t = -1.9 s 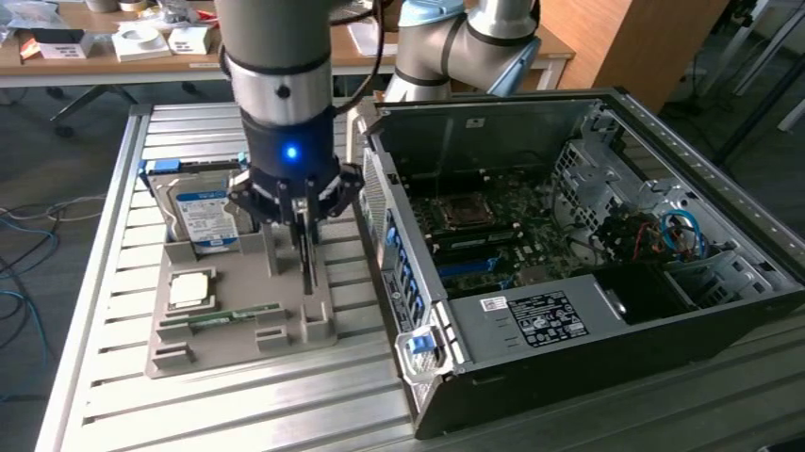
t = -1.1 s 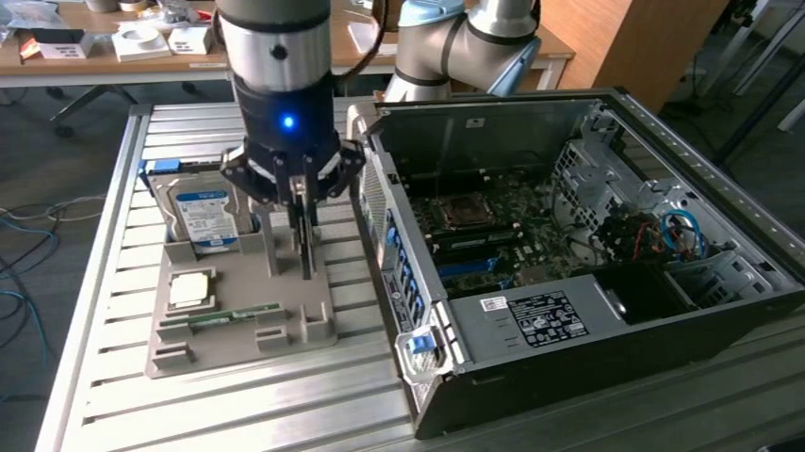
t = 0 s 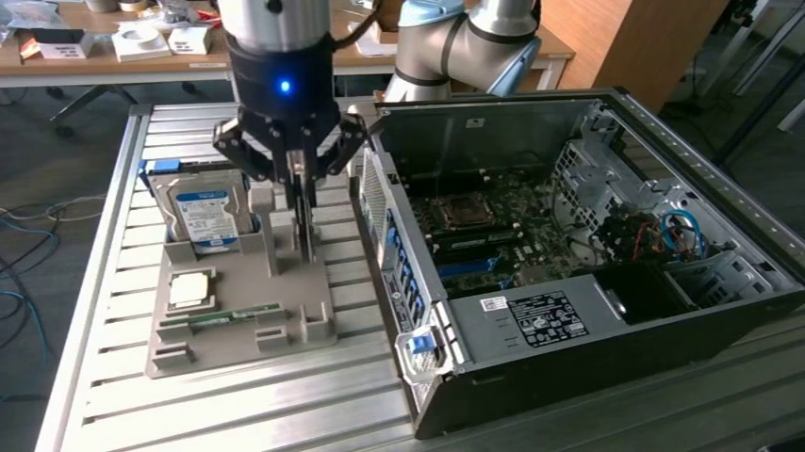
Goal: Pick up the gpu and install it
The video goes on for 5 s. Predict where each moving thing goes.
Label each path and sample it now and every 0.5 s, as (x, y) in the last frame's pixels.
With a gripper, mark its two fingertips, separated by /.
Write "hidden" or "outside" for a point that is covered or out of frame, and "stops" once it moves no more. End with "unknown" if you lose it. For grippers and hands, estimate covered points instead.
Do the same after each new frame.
graphics card: (301, 207) (300, 195) (299, 182) (298, 168) (297, 156) (296, 147) (296, 140) (296, 138) (298, 138) (306, 137) (318, 137)
gripper: (310, 201)/(293, 202) (309, 190)/(292, 191) (308, 177)/(291, 178) (307, 164)/(289, 166) (306, 153)/(288, 154) (305, 143)/(287, 144) (305, 138)/(286, 139) (305, 138)/(286, 139) (307, 138)/(288, 139) (314, 137)/(295, 138) (323, 137)/(305, 138)

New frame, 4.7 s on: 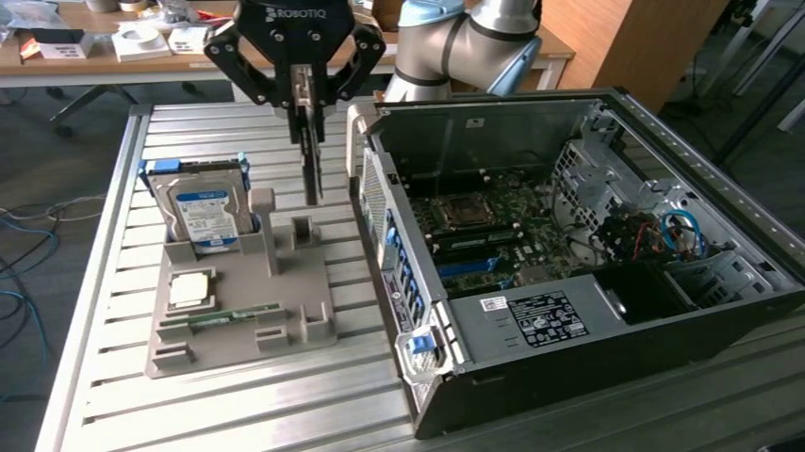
graphics card: (309, 137) (324, 136) (338, 136) (352, 135) (364, 134) (380, 134) (397, 133) (411, 132) (426, 132) (440, 131) (456, 130)
gripper: (317, 137)/(299, 138) (328, 136)/(309, 137) (341, 135)/(323, 136) (355, 134)/(337, 135) (370, 133)/(352, 134) (385, 132)/(368, 133) (401, 131)/(384, 132) (416, 129)/(399, 130) (431, 128)/(415, 129) (446, 127)/(430, 128) (461, 126)/(446, 127)

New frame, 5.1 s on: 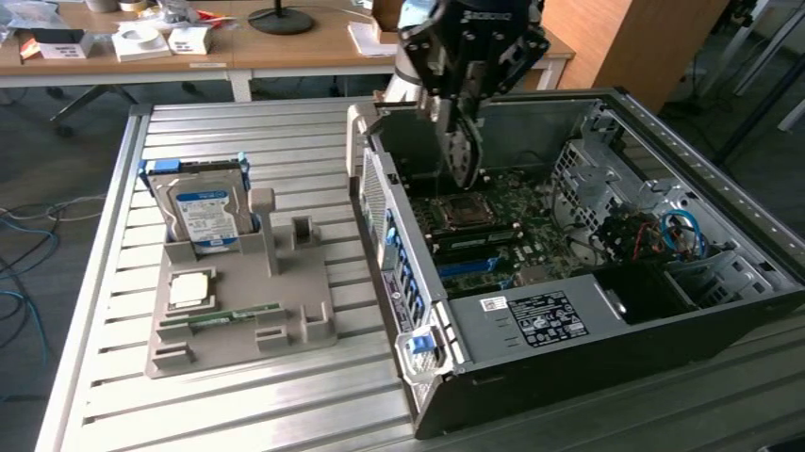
graphics card: (459, 129) (477, 128) (490, 126) (502, 125) (514, 125) (526, 124) (538, 123) (550, 122) (556, 121) (562, 120) (567, 119)
gripper: (465, 126)/(449, 127) (481, 124)/(466, 125) (497, 123)/(482, 124) (511, 122)/(497, 123) (524, 121)/(510, 122) (537, 120)/(523, 121) (549, 119)/(535, 120) (562, 118)/(548, 119) (572, 118)/(559, 118) (579, 117)/(566, 118) (580, 117)/(567, 118)

